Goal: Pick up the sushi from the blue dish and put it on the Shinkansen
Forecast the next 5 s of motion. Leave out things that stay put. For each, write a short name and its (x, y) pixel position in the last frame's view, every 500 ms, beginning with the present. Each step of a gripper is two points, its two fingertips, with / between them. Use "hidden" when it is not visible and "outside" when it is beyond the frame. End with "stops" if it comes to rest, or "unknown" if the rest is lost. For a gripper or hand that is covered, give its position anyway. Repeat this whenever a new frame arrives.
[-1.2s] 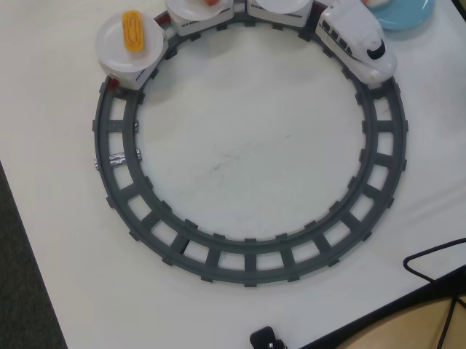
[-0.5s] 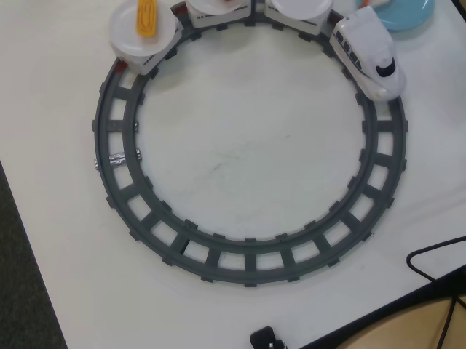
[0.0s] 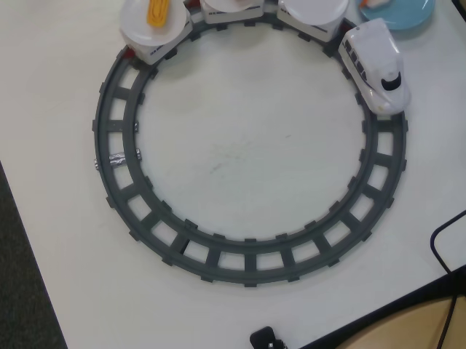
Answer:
orange salmon sushi: (376, 1) (376, 1) hidden hidden hidden hidden hidden (453, 86) (423, 111) (411, 108) (409, 118)
white Shinkansen toy locomotive: (376, 67) (381, 80) (385, 95) (390, 109) (391, 123) (392, 137) (390, 151) (387, 165) (381, 178) (375, 190) (367, 203)
train car with white plate: (314, 11) (327, 16) (339, 23) (350, 30) (360, 39) (370, 48) (378, 60) (385, 72) (390, 85) (393, 99) (395, 113)
train car with white plate: (232, 0) (246, 0) (260, 0) (275, 1) (288, 3) (301, 6) (314, 11) (328, 16) (339, 22) (350, 30) (361, 38)
train car with white plate: (156, 25) (167, 19) (180, 13) (194, 7) (207, 4) (221, 1) (234, 0) (247, 0) (261, 0) (275, 1) (288, 2)
yellow egg sushi: (158, 8) (170, 1) (181, 0) (192, 0) hidden hidden hidden hidden hidden hidden hidden
red and white octopus sushi: hidden hidden hidden (282, 0) (295, 0) (308, 0) (320, 2) (331, 8) (341, 15) (352, 25) (361, 35)
robot gripper: outside outside (375, 0)/(377, 7) (370, 0)/(371, 4) outside outside outside outside (418, 97)/(427, 112) (406, 95)/(416, 110) (402, 104)/(413, 120)

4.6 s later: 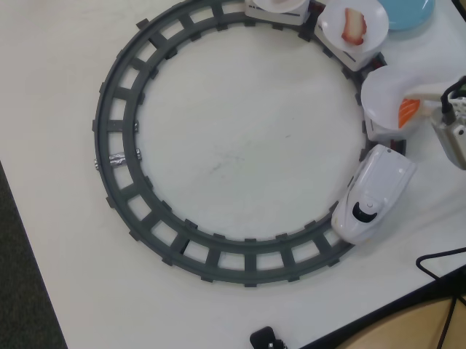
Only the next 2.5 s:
orange salmon sushi: (411, 108) (408, 121) (404, 137) (399, 148) (394, 161) (388, 175)
white Shinkansen toy locomotive: (374, 193) (365, 206) (355, 217) (343, 227) (331, 236) (318, 243)
train car with white plate: (394, 102) (395, 116) (395, 130) (394, 144) (392, 158) (387, 172)
train car with white plate: (353, 31) (363, 40) (371, 51) (379, 62) (385, 74) (390, 87)
train car with white plate: (277, 1) (291, 3) (305, 7) (317, 12) (329, 17) (341, 24)
yellow egg sushi: hidden hidden (308, 0) (326, 2) (340, 6) (351, 14)
red and white octopus sushi: (354, 27) (363, 37) (371, 48) (376, 59) (382, 71) (386, 84)
robot gripper: (405, 95)/(416, 110) (401, 107)/(412, 123) (395, 125)/(408, 137) (408, 119)/(417, 132) outside outside

